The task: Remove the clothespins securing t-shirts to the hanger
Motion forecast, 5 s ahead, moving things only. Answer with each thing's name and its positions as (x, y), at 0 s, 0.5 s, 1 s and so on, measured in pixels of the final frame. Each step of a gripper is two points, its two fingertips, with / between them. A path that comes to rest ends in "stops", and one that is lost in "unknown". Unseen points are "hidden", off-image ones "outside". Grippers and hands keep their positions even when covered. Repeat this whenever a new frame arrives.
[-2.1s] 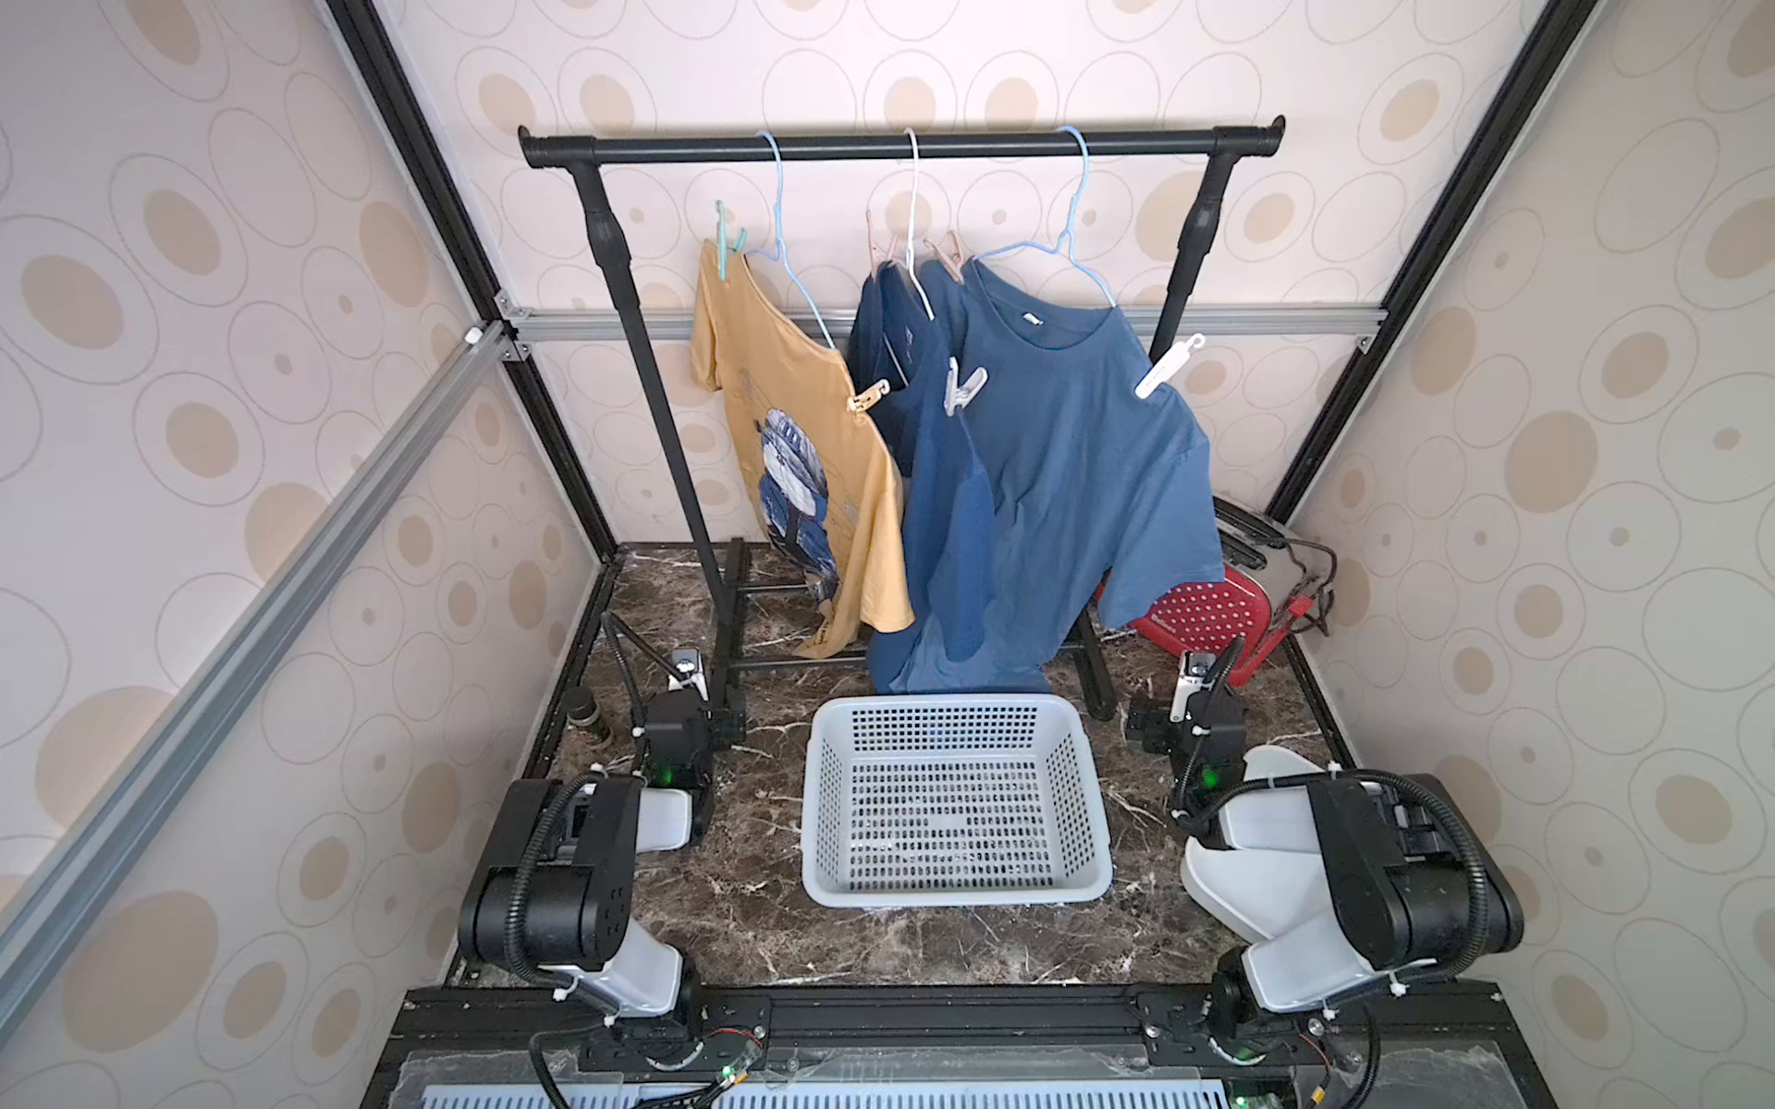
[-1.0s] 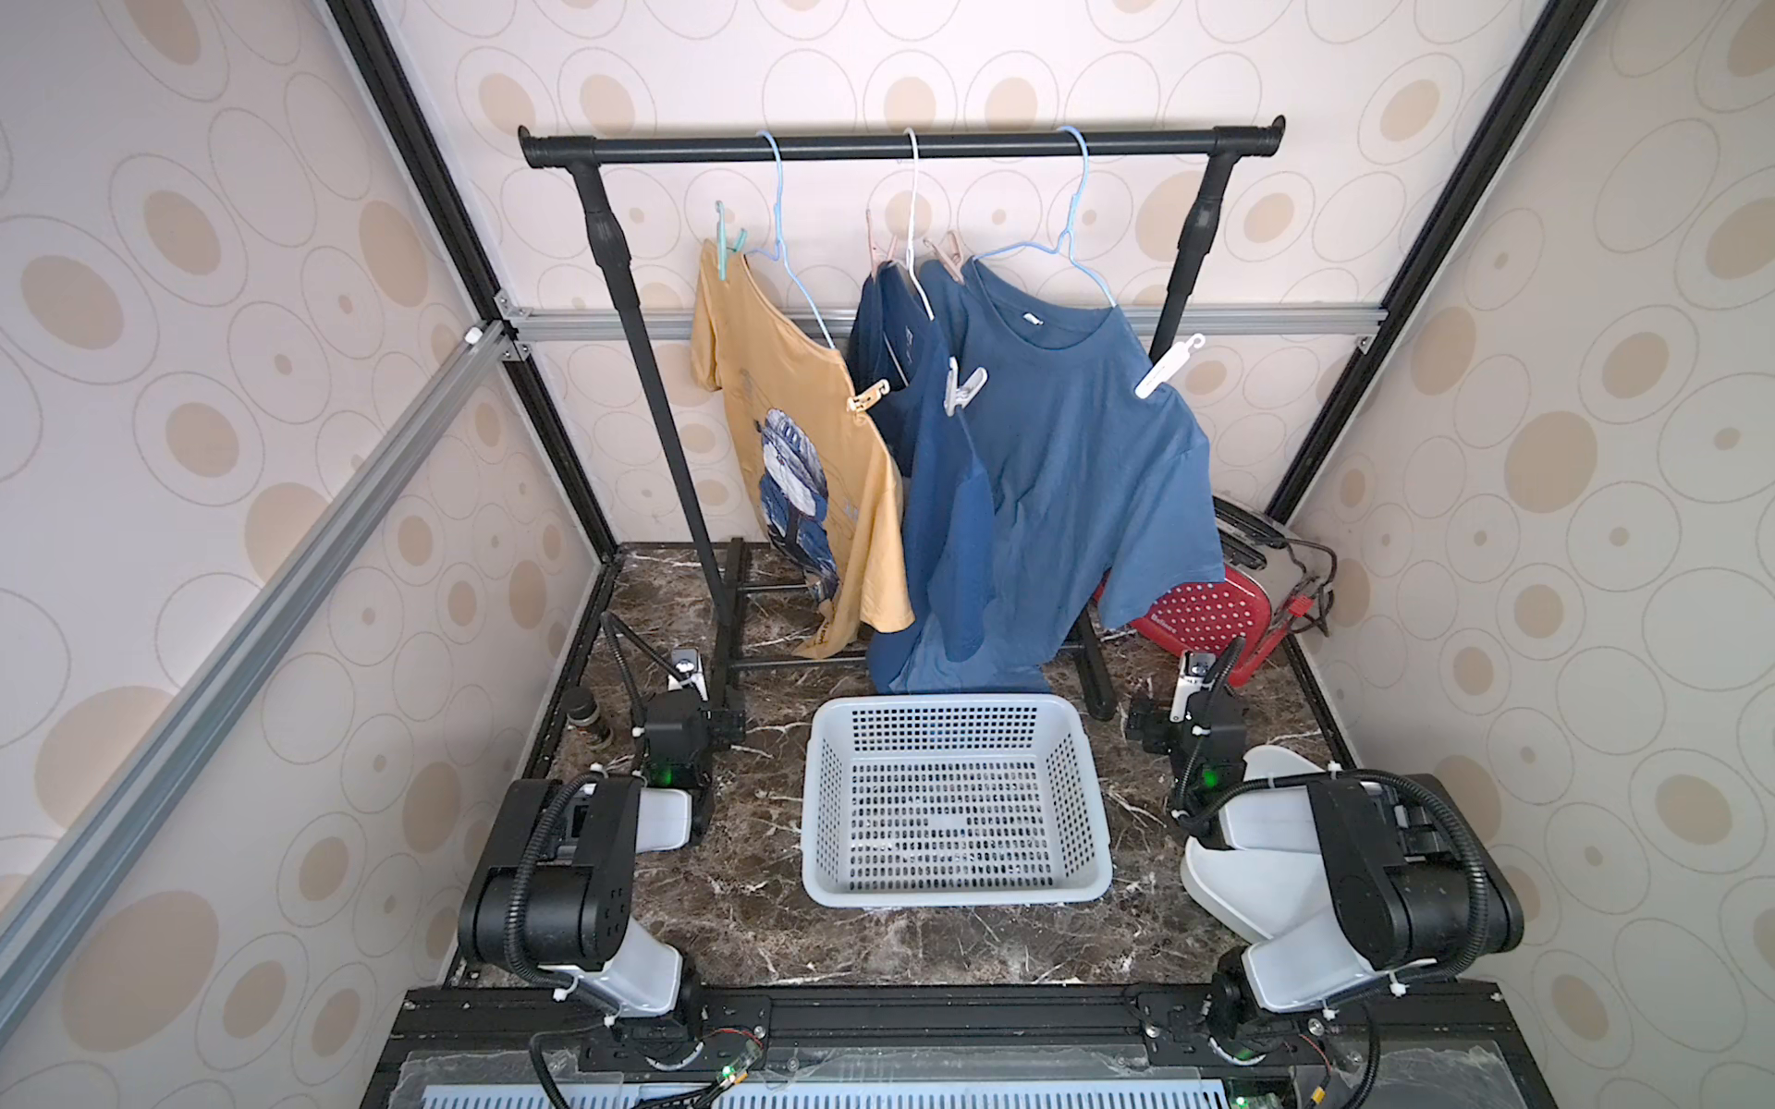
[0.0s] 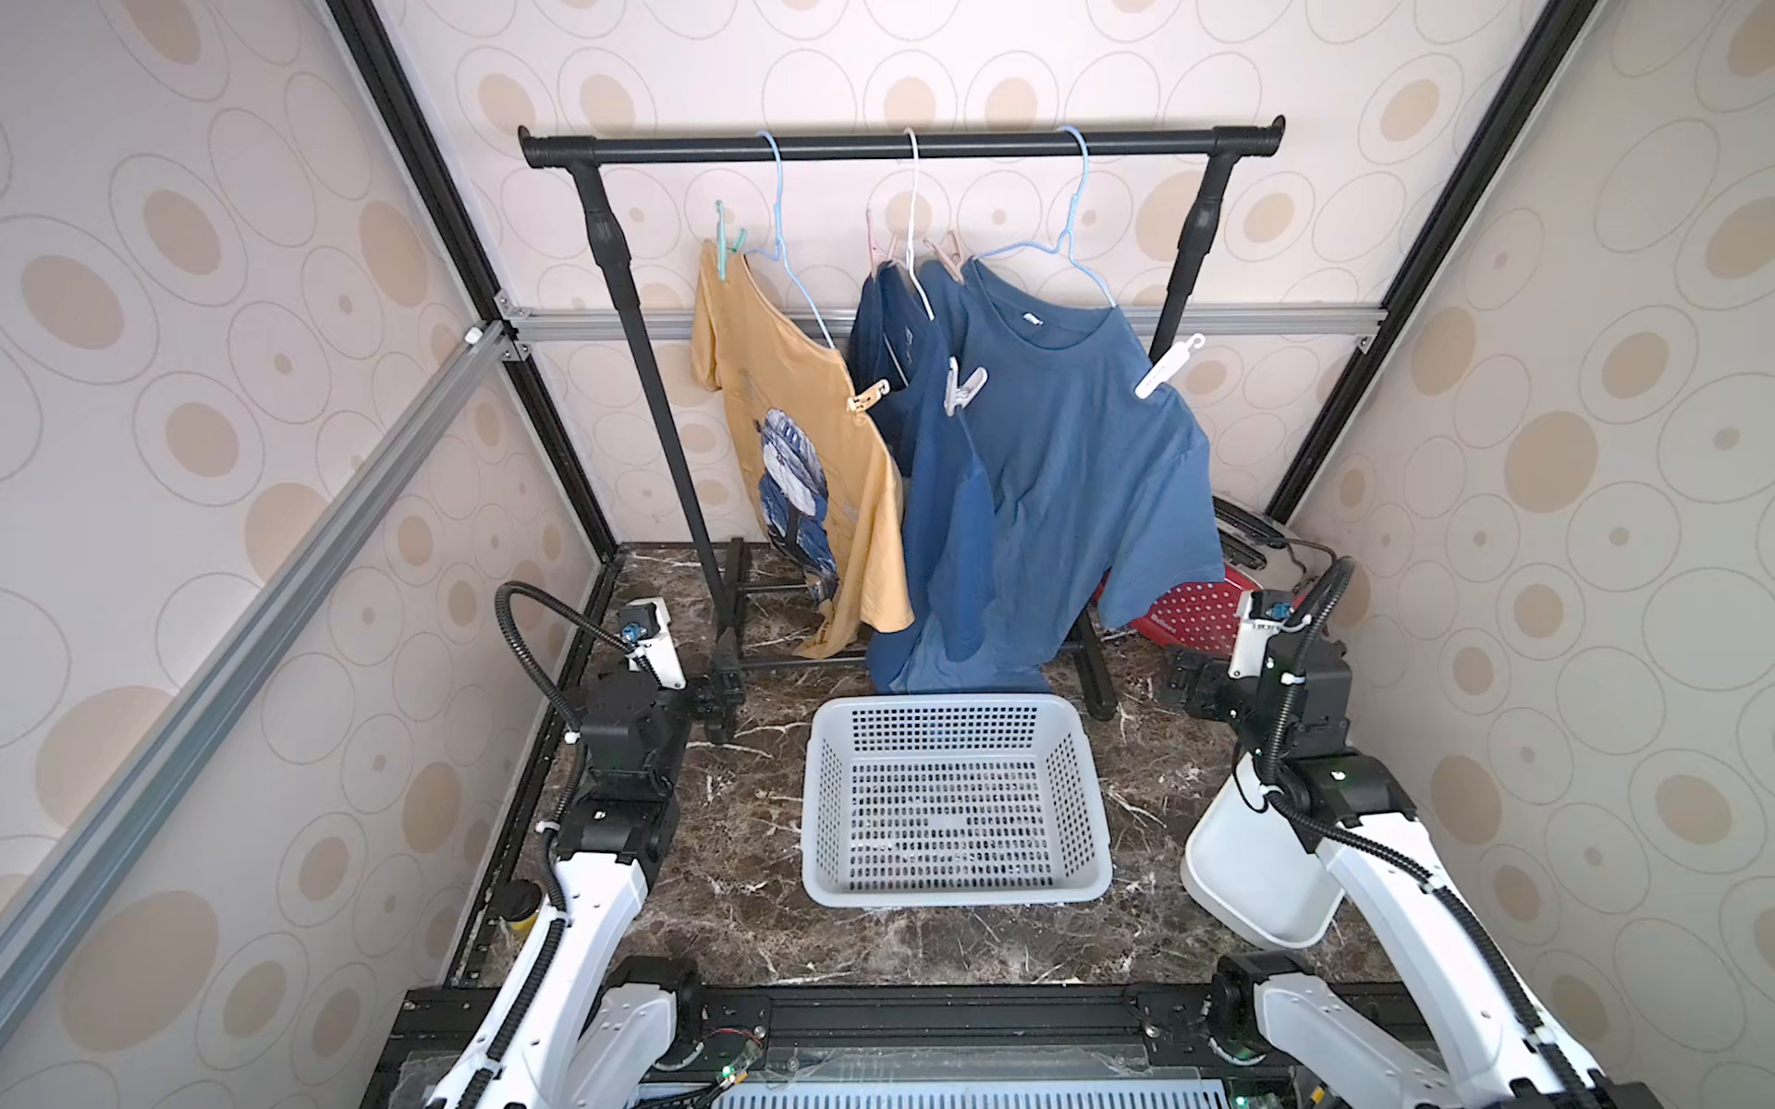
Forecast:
robot's left gripper: (661, 641)/(735, 631) (806, 629)/(878, 648) (920, 622)/(994, 657) (982, 563)/(1057, 598) (1046, 543)/(1121, 586) (1137, 620)/(1211, 680) (1096, 519)/(1174, 566) (1076, 483)/(1155, 525) (1064, 479)/(1144, 517) (1053, 487)/(1132, 523) (1037, 495)/(1117, 532)
robot's right gripper: (1170, 646)/(1245, 656) (1155, 621)/(1226, 621) (1164, 583)/(1237, 572) (1167, 502)/(1249, 476) (1173, 450)/(1250, 418) (1171, 438)/(1242, 403) (1172, 436)/(1240, 395) (1158, 425)/(1191, 408) (1148, 405)/(1162, 396) (1146, 399)/(1147, 399) (1172, 378)/(1172, 378)

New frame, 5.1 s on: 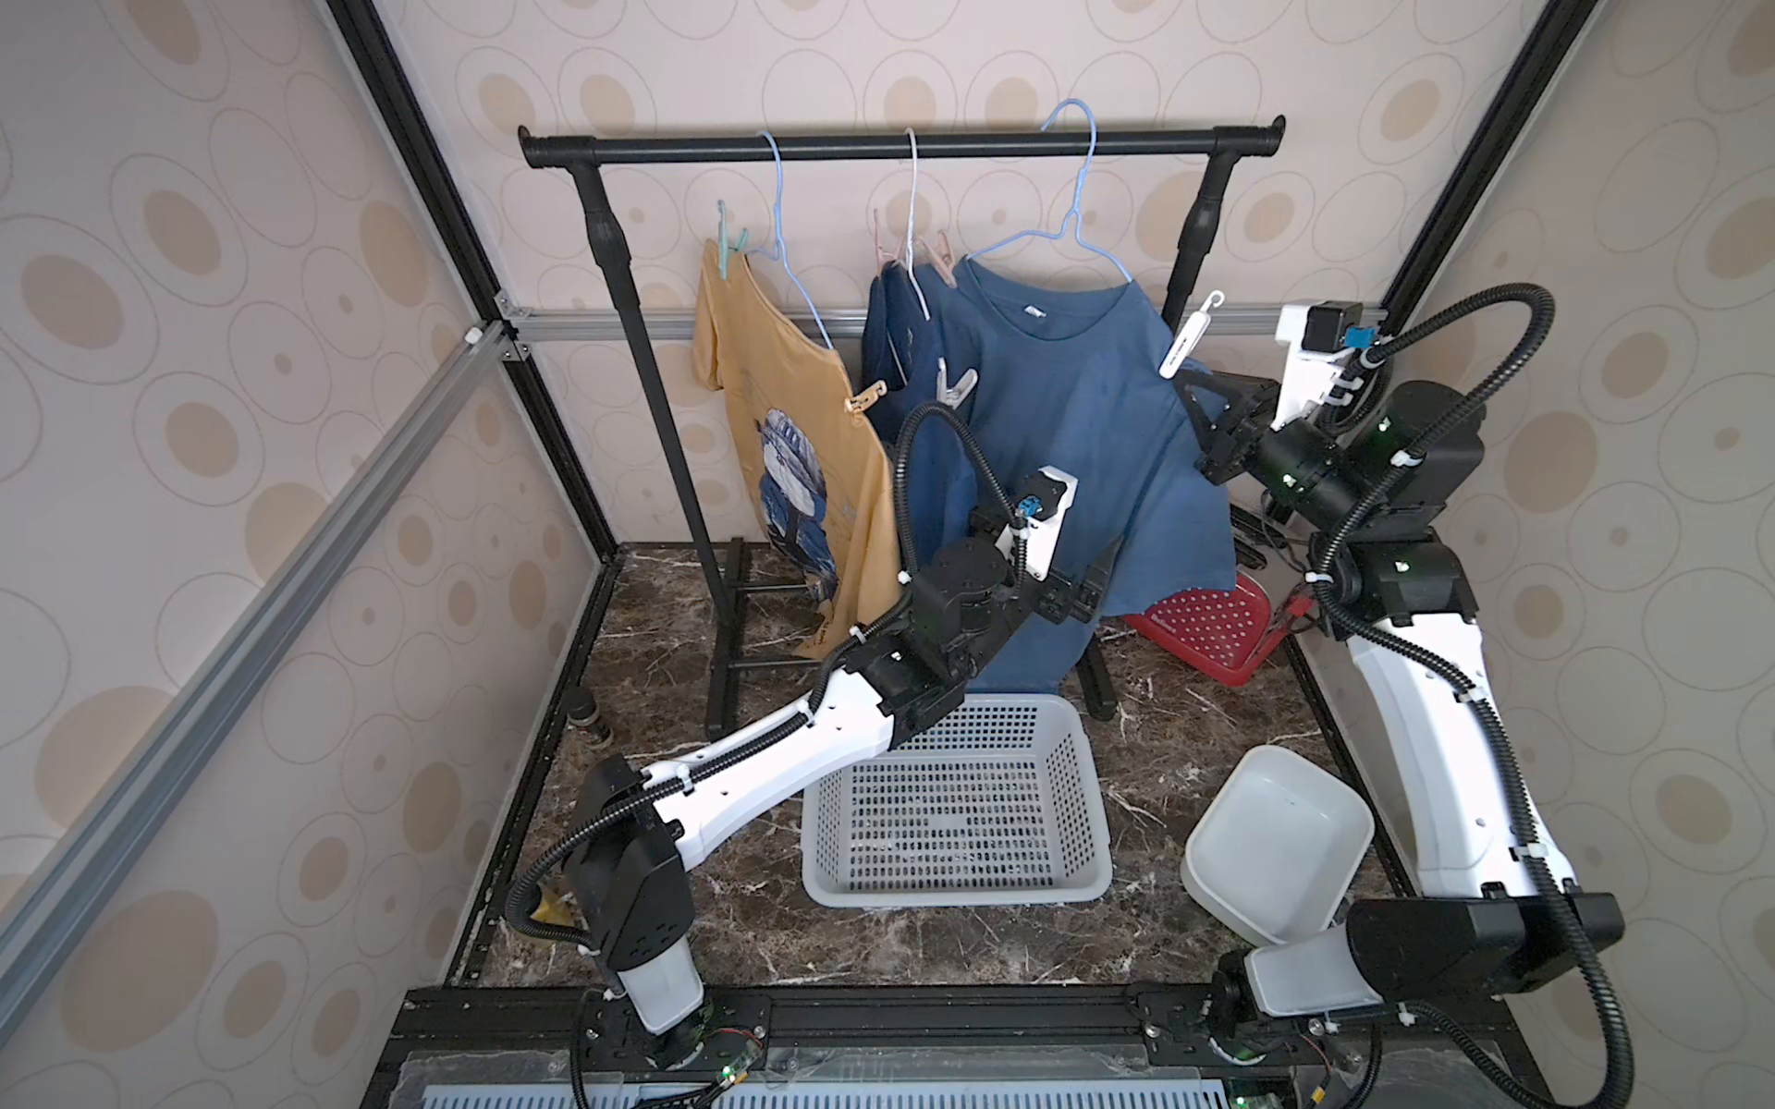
steel-blue t-shirt: (1071, 463) (1079, 461) (1102, 474) (1131, 462) (1141, 438) (1118, 434) (1083, 479) (1059, 574) (1050, 625) (1022, 681) (1006, 735)
light blue wire hanger: (1065, 244) (1081, 232) (1115, 250) (1166, 207) (1184, 150) (1170, 130) (1140, 189) (1094, 335) (1061, 419) (1014, 500) (968, 587)
white clothespin: (1190, 335) (1210, 326) (1261, 358) (1347, 336) (1407, 293) (1420, 293) (1382, 356) (1296, 470) (1259, 534) (1188, 582) (1126, 640)
pink clothespin: (940, 261) (952, 249) (972, 260) (991, 202) (969, 129) (918, 95) (882, 153) (872, 319) (861, 412) (851, 508) (826, 612)
robot's left gripper: (1034, 499)/(1113, 535) (1030, 503)/(1110, 536) (1021, 505)/(1101, 540) (993, 521)/(1073, 557) (964, 538)/(1045, 572) (907, 552)/(990, 584) (868, 581)/(951, 612) (841, 609)/(923, 639) (787, 635)/(871, 662) (778, 650)/(862, 676) (798, 649)/(880, 674)
robot's right gripper: (1177, 376)/(1177, 375) (1194, 364)/(1195, 364) (1243, 406)/(1244, 405) (1290, 414)/(1290, 414) (1378, 353)/(1379, 352) (1410, 330)/(1411, 329) (1313, 419)/(1313, 418) (1282, 521)/(1282, 521) (1236, 575)/(1236, 574) (1178, 620)/(1178, 620) (1128, 673)/(1128, 673)

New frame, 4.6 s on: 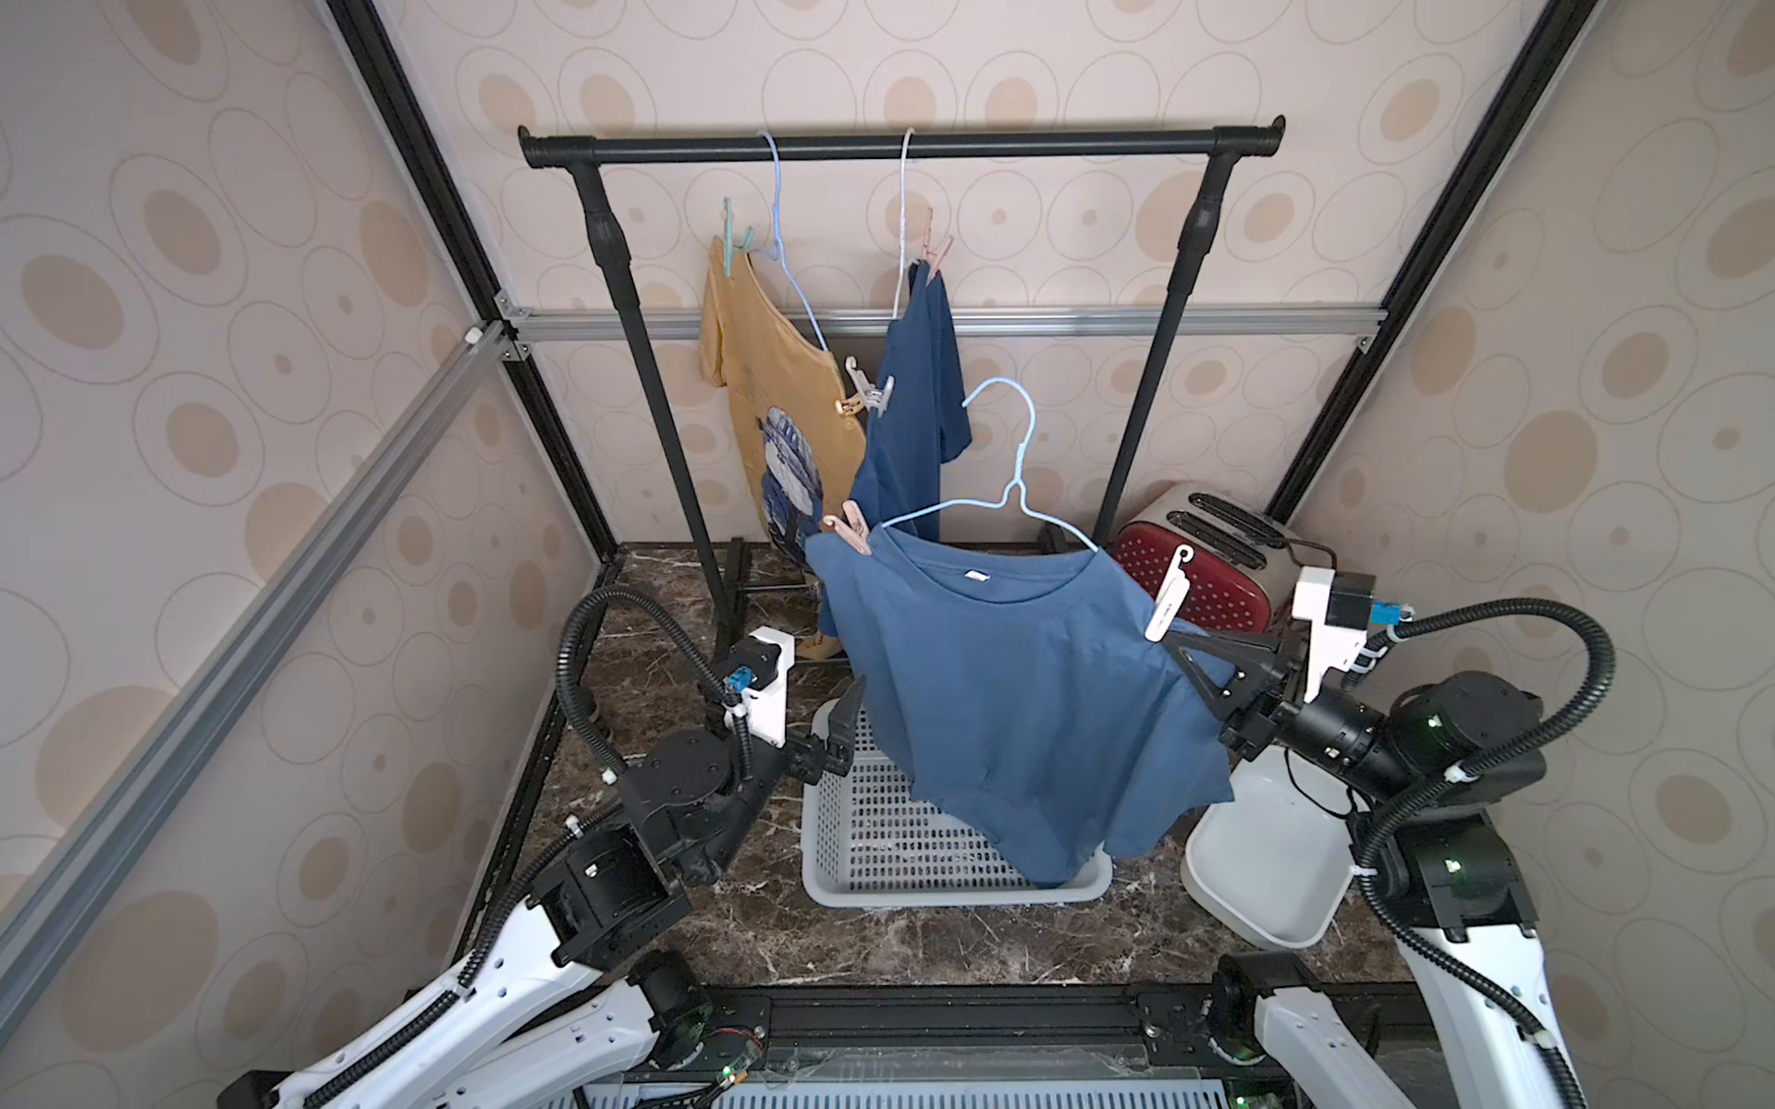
steel-blue t-shirt: (1015, 693) (1004, 746) (983, 767) (969, 773) (963, 774) (960, 774) (960, 774) (955, 770) (923, 750) (917, 771) (936, 791)
light blue wire hanger: (1004, 518) (960, 604) (921, 649) (900, 662) (891, 665) (887, 668) (887, 668) (881, 662) (853, 640) (883, 669) (916, 695)
white clothespin: (1170, 593) (1115, 652) (1076, 683) (1053, 690) (1046, 693) (1043, 696) (1043, 696) (1036, 681) (1020, 651) (1041, 692) (1060, 721)
pink clothespin: (849, 530) (821, 632) hidden hidden hidden hidden hidden hidden hidden hidden hidden
robot's left gripper: (778, 650)/(862, 676) (804, 647)/(887, 672) (828, 614)/(912, 638) (851, 615)/(921, 627) (877, 619)/(923, 620) (886, 618)/(907, 617) (899, 621)/(901, 621) (889, 621)/(891, 622) (845, 578)/(847, 579) (914, 641)/(915, 642) (965, 660)/(966, 662)
robot's right gripper: (1165, 630)/(1165, 630) (1120, 683)/(1121, 683) (1085, 715)/(1085, 714) (1063, 720)/(1063, 719) (1058, 722)/(1058, 722) (1057, 725)/(1057, 724) (1057, 724)/(1057, 723) (1045, 747)/(1064, 701) (1059, 733)/(1089, 662) (1075, 727)/(1101, 650) (1088, 761)/(1112, 686)

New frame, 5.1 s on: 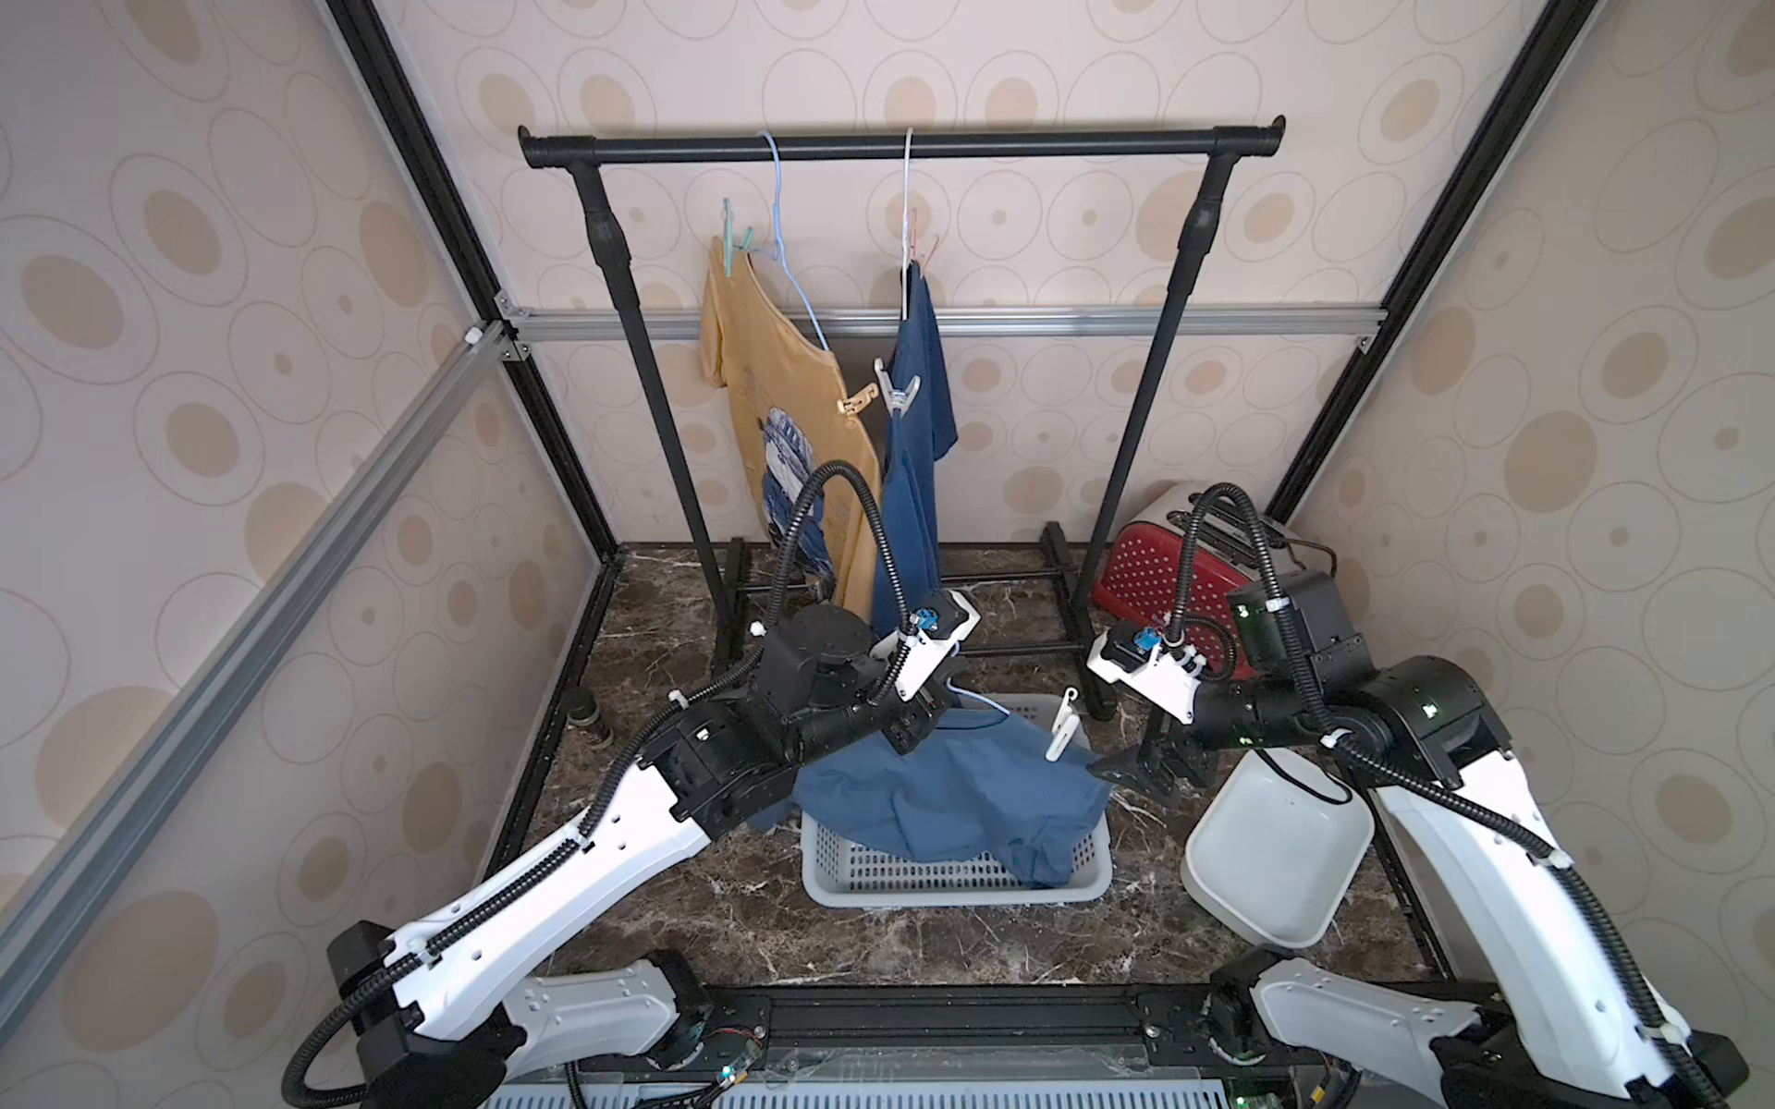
white clothespin: (1062, 724) (1059, 718) (1057, 714) (1058, 714) (1059, 716) (1059, 719) (1076, 723) (1118, 727) (1198, 756) (1261, 789) (1266, 798)
robot's left gripper: (963, 661)/(964, 663) (960, 666)/(961, 668) (954, 672)/(955, 674) (955, 672)/(956, 673) (959, 673)/(961, 675) (959, 673)/(960, 675) (960, 673)/(961, 675) (963, 674)/(965, 676) (969, 676)/(970, 678) (985, 680)/(986, 681) (991, 683)/(992, 685)
robot's right gripper: (1092, 765)/(1117, 689) (1085, 763)/(1107, 694) (1056, 741)/(1075, 683) (1041, 743)/(1053, 691) (1058, 744)/(1067, 704) (1062, 736)/(1067, 714) (1065, 731)/(1069, 717) (1089, 717)/(1093, 703) (1214, 752)/(1225, 738) (1266, 774)/(1282, 761) (1272, 808)/(1296, 792)

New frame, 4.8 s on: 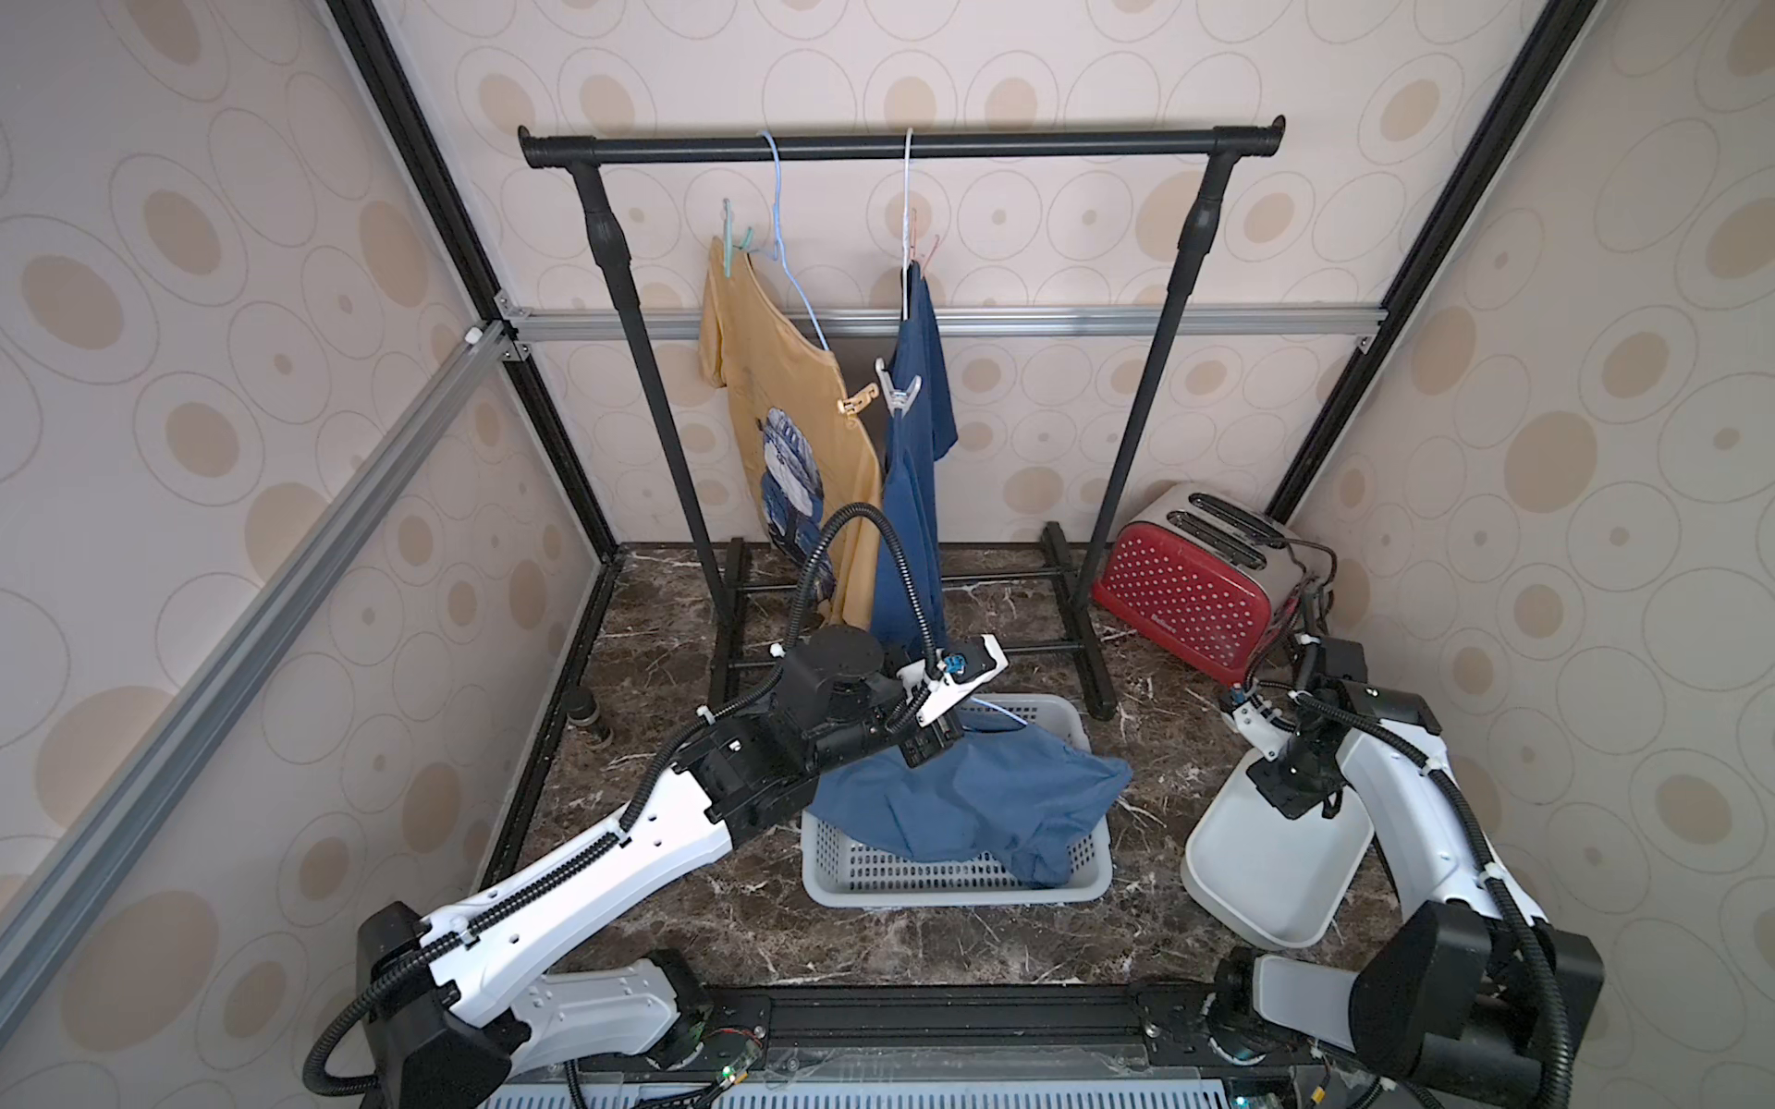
steel-blue t-shirt: (971, 796) (971, 796) (971, 796) (972, 787) (977, 781) (984, 779) (987, 779) (989, 779) (990, 779) (1006, 771) (1027, 760)
light blue wire hanger: (954, 704) (958, 703) (962, 701) (977, 688) (991, 676) (1000, 667) (1004, 665) (1010, 665) (1018, 665) (1043, 668) (1079, 657)
robot's left gripper: (988, 681)/(989, 683) (992, 680)/(993, 682) (995, 677)/(996, 679) (1005, 657)/(1006, 658) (1024, 642)/(1025, 643) (1032, 634)/(1033, 636) (1034, 636)/(1035, 637) (1032, 625)/(1035, 628) (992, 603)/(1029, 648) (864, 603)/(921, 667) (848, 610)/(908, 679)
robot's right gripper: (1276, 796)/(1297, 782) (1265, 809)/(1288, 794) (1258, 789)/(1287, 773) (1180, 660)/(1214, 635) (1070, 692)/(1090, 659) (1012, 679)/(1022, 654) (999, 661)/(1005, 646) (1000, 650)/(1000, 649) (1002, 660)/(1003, 659) (1031, 673)/(1031, 672) (1076, 654)/(1076, 652)

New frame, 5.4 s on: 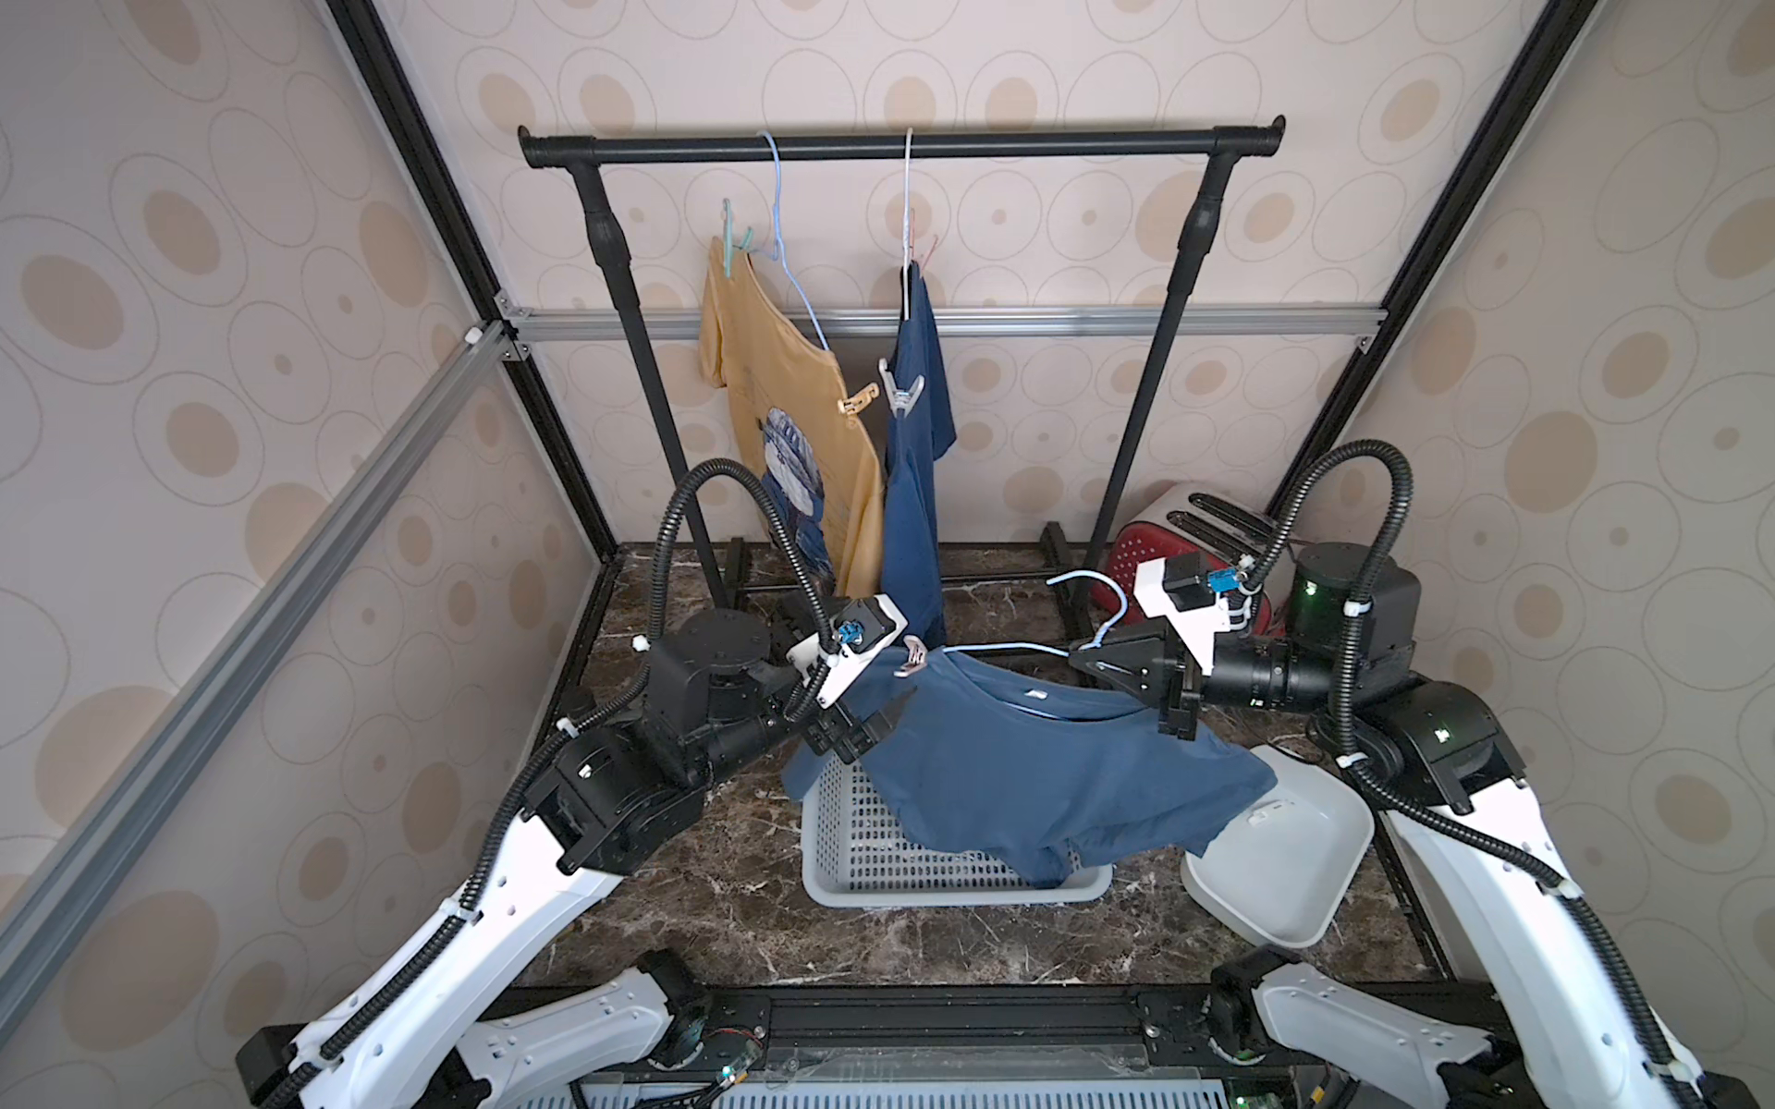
steel-blue t-shirt: (1029, 760) (1027, 769) (1031, 775) (1032, 776) (1032, 776) (1029, 774) (967, 748) (965, 776) (973, 790) stops
light blue wire hanger: (1082, 654) (1059, 661) (1045, 669) (1037, 671) (1037, 671) (1034, 668) (928, 627) (925, 678) (968, 707) (976, 707) (982, 715)
pink clothespin: (910, 657) hidden hidden hidden hidden hidden hidden hidden (874, 707) (887, 707) (896, 707)
robot's left gripper: (854, 609)/(914, 685) (888, 639)/(925, 724) (892, 659)/(914, 724) (905, 668)/(918, 712) (914, 682)/(919, 700) (882, 672)/(889, 689) (804, 680)/(815, 698) (820, 703)/(831, 721) (868, 694)/(881, 714) (883, 699)/(898, 719) (891, 697)/(907, 716)
robot's right gripper: (1073, 653)/(1073, 652) (1055, 661)/(1056, 660) (1041, 666)/(1041, 665) (1034, 667)/(1034, 666) (1035, 667)/(1035, 666) (1034, 664)/(1034, 663) (927, 619)/(927, 618) (928, 677)/(928, 676) (967, 696)/(968, 696) (980, 696)/(986, 692) (1002, 702)/(1019, 694)

